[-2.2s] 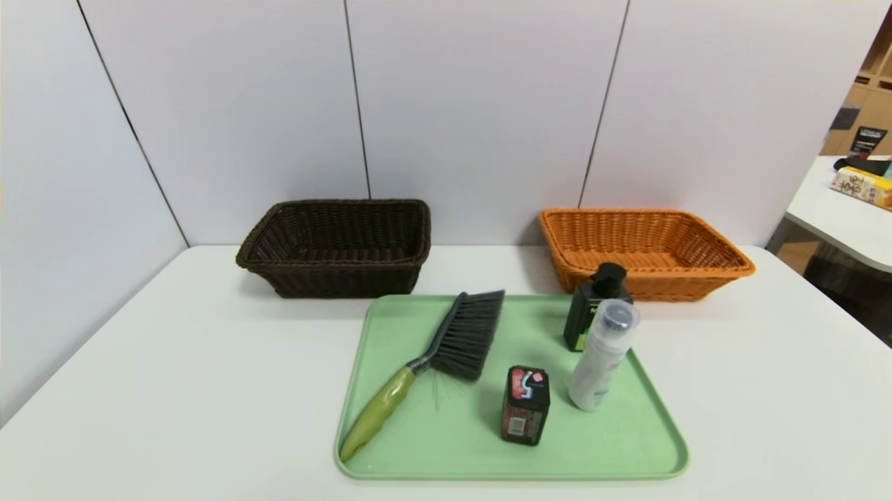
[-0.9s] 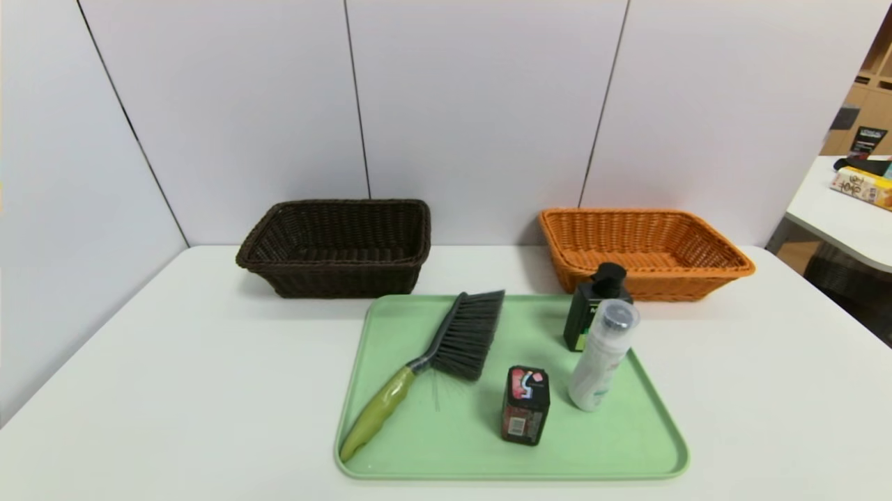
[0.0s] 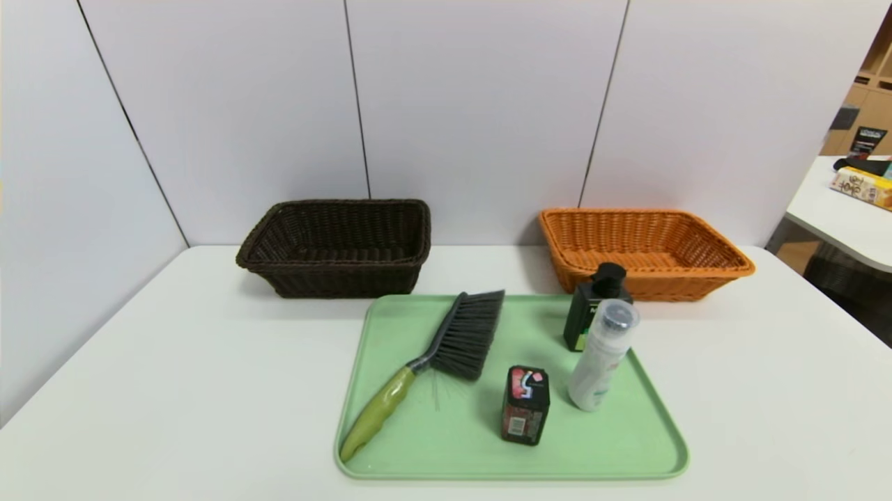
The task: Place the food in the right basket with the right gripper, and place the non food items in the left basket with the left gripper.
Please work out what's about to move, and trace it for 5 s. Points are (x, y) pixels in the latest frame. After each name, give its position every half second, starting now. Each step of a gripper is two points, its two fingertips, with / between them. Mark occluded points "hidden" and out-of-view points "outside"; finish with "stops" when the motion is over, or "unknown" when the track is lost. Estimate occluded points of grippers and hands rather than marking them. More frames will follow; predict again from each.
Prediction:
robot's left gripper: outside outside outside/(22, 326) (12, 277)/(108, 269) (140, 256)/(220, 255) (242, 269)/(321, 273) (308, 296)/(391, 295) (350, 322)/(431, 323) (358, 344)/(435, 352) (353, 354)/(422, 388) (373, 359)/(441, 392)
robot's right gripper: outside outside outside (836, 298)/outside (811, 268)/outside (798, 275)/(881, 279) (796, 277)/(879, 283) (789, 276)/(871, 285) (790, 279)/(872, 289) (789, 285)/(872, 297) (789, 289)/(872, 302)

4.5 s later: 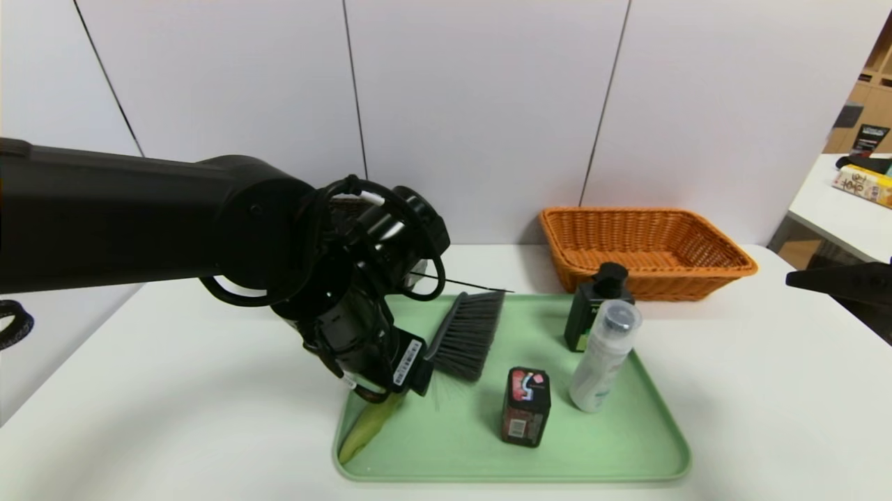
robot's left gripper: (352, 353)/(422, 386) (373, 358)/(441, 391) (365, 375)/(431, 411) (365, 379)/(429, 417) (369, 381)/(431, 420) (373, 376)/(433, 415) (372, 374)/(429, 417) (373, 377)/(429, 419) (385, 387)/(413, 408) (391, 392)/(404, 402) (387, 369)/(400, 378)
robot's right gripper: (790, 284)/(872, 296) (789, 289)/(872, 302) (790, 292)/(873, 306) (792, 299)/(875, 313) (791, 302)/(875, 316) stops

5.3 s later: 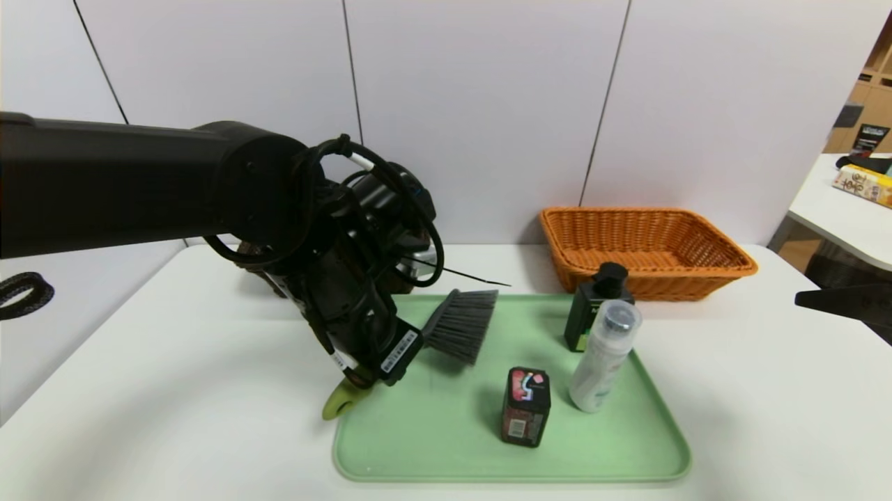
green-handled brush: (420, 347) (416, 324) (392, 264) (369, 204) (360, 202) (349, 203) (342, 206) (343, 212) (347, 222) (350, 231) (350, 231)
robot's left gripper: (384, 360)/(398, 370) (379, 339)/(393, 349) (363, 268)/(378, 277) (322, 220)/(331, 229) (314, 215)/(321, 224) (301, 216)/(307, 225) (301, 214)/(306, 222) (305, 219)/(309, 227) (304, 216)/(311, 230) (297, 201)/(313, 230) (301, 167)/(333, 191)
robot's right gripper: (799, 303)/(883, 319) (800, 302)/(884, 318) (801, 299)/(884, 316) (810, 297)/outside (833, 296)/outside (840, 300)/outside (841, 310)/outside stops

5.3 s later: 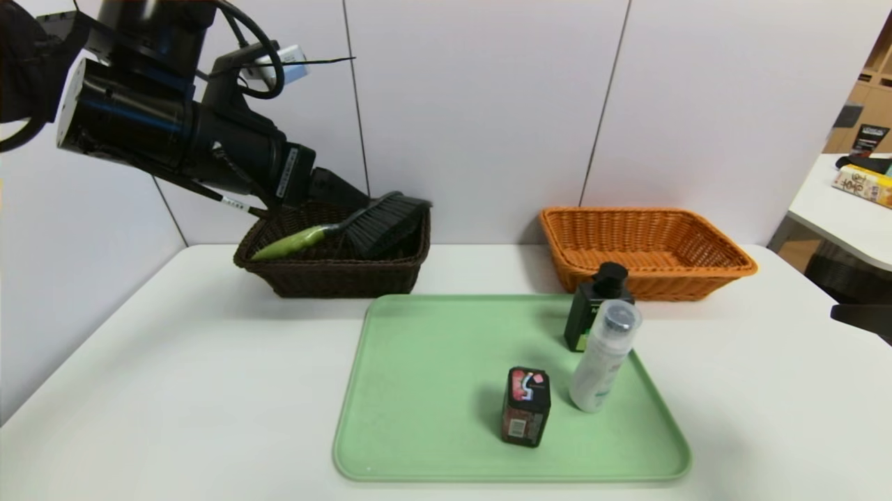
robot's left gripper: (314, 186)/(365, 201) (326, 262)/(395, 286) (357, 334)/(422, 394) (380, 361)/(442, 441) (392, 357)/(450, 447) (397, 361)/(453, 462) (388, 349)/(446, 444) (380, 342)/(437, 432) (367, 335)/(423, 420) (356, 333)/(412, 417) (337, 327)/(391, 410)
robot's right gripper: (834, 316)/outside (836, 319)/outside (837, 324)/outside (835, 326)/outside (826, 262)/outside (784, 214)/(845, 228) (668, 199)/(717, 199) (584, 250)/(625, 217) (536, 321)/(560, 260) (529, 365)/(544, 292) (518, 384)/(532, 312)

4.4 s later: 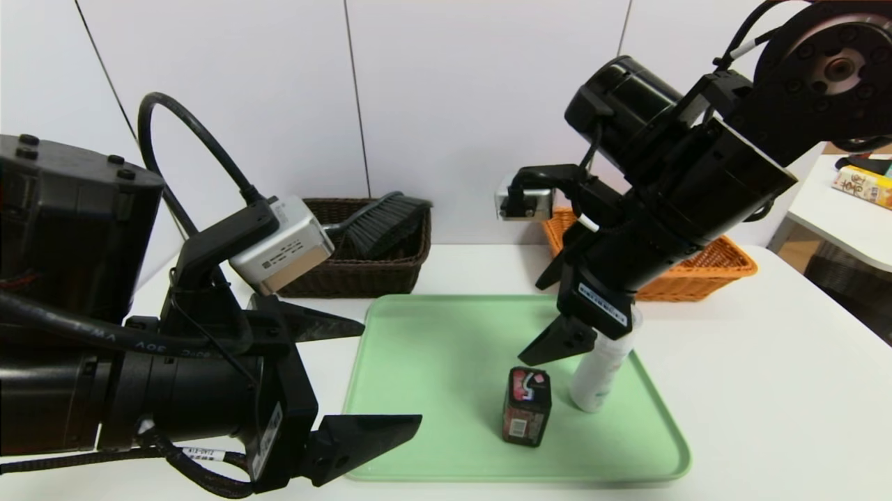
black and red gum box: (525, 406) (525, 406) (525, 406) (525, 406) (525, 406) (525, 406) (525, 406) (525, 406) (524, 403) (497, 349) (532, 257)
robot's left gripper: (360, 334)/(416, 419) (340, 327)/(394, 411) (329, 323)/(383, 406) (319, 312)/(374, 387) (315, 306)/(369, 377) (316, 307)/(371, 376) (317, 307)/(371, 376) (316, 307)/(371, 375) (316, 307)/(371, 374) (310, 297)/(365, 363) (304, 293)/(359, 361)
robot's right gripper: (530, 358)/(545, 287) (520, 381)/(534, 308) (522, 402)/(531, 328) (522, 422)/(527, 343) (528, 439)/(529, 357) (528, 445)/(528, 363) (526, 452)/(525, 369) (525, 442)/(523, 379) (522, 425)/(522, 389) (486, 371)/(493, 338) (500, 255)/(519, 233)

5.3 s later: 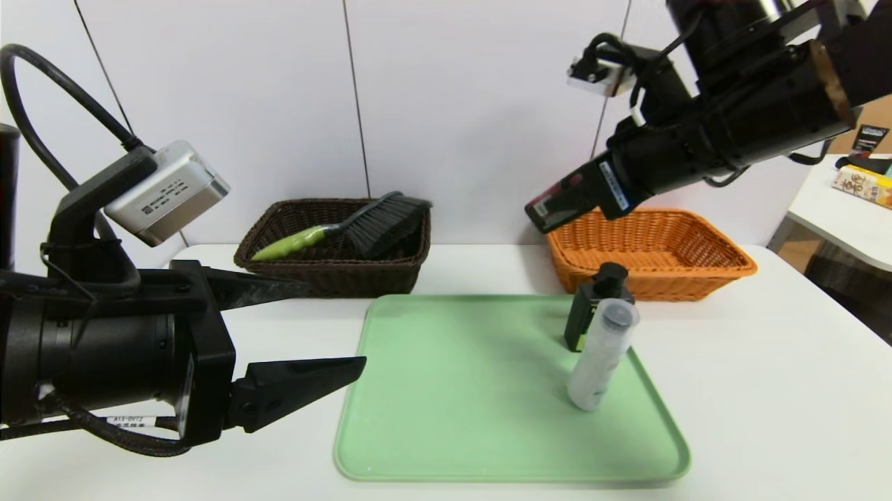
black and red gum box: (560, 203) (593, 208) (625, 212) (650, 218) (648, 236) (657, 259) stops
robot's left gripper: (304, 293)/(359, 361) (306, 295)/(361, 362) (309, 297)/(364, 363) (313, 301)/(369, 367) (317, 306)/(372, 371) (319, 308)/(374, 372) (318, 304)/(374, 367) (329, 291)/(387, 348) (376, 269)/(440, 297) (445, 277)/(510, 314) (502, 283)/(563, 339)
robot's right gripper: (552, 208)/(573, 191) (642, 177)/(667, 166) (663, 211)/(688, 207) (644, 217)/(668, 215) (637, 229)/(660, 227) (625, 238)/(663, 234) (635, 222)/(684, 217) (684, 215)/(751, 218) (765, 254)/(850, 259) (845, 324)/outside (867, 347)/outside

